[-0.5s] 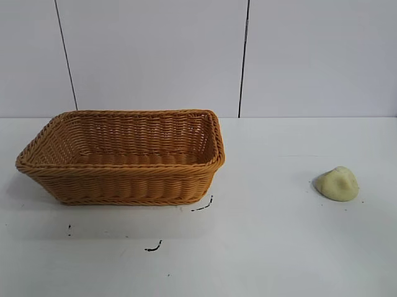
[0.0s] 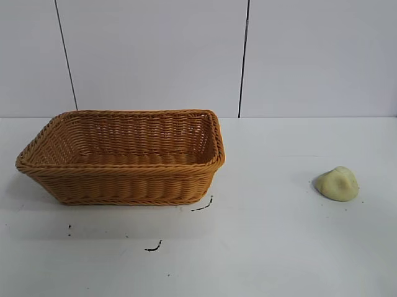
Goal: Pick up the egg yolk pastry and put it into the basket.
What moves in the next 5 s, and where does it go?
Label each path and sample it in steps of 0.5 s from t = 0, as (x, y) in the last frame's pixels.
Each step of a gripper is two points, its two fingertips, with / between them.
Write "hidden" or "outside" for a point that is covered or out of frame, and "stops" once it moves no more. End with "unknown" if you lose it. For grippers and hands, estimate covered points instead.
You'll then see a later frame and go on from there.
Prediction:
pale yellow egg yolk pastry: (337, 184) (337, 184) (337, 184) (337, 184) (337, 184) (337, 184) (337, 184) (337, 184) (337, 182) (346, 151) (354, 85)
robot's right gripper: outside outside outside (383, 101)/outside (357, 109)/(392, 109) (330, 130)/(363, 131) (318, 177)/(349, 177) (317, 184)/(345, 184) (326, 184)/(336, 184) (333, 156)/(343, 156) (342, 84)/(353, 84)

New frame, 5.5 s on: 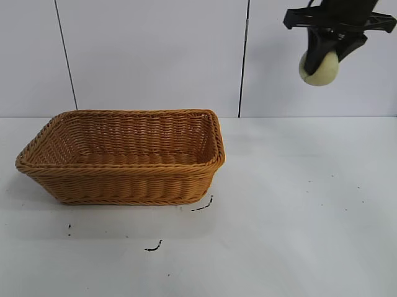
pale yellow egg yolk pastry: (319, 67) (224, 75) (156, 108) (144, 153) (142, 158) stops
robot's right gripper: (303, 69)/(312, 69) (210, 77)/(220, 76) (135, 117)/(146, 115) (133, 156)/(145, 153) (129, 135)/(158, 128) (140, 70)/(171, 67) (254, 61)/(281, 61) (294, 66)/(322, 68) (323, 87)/(356, 90) outside outside

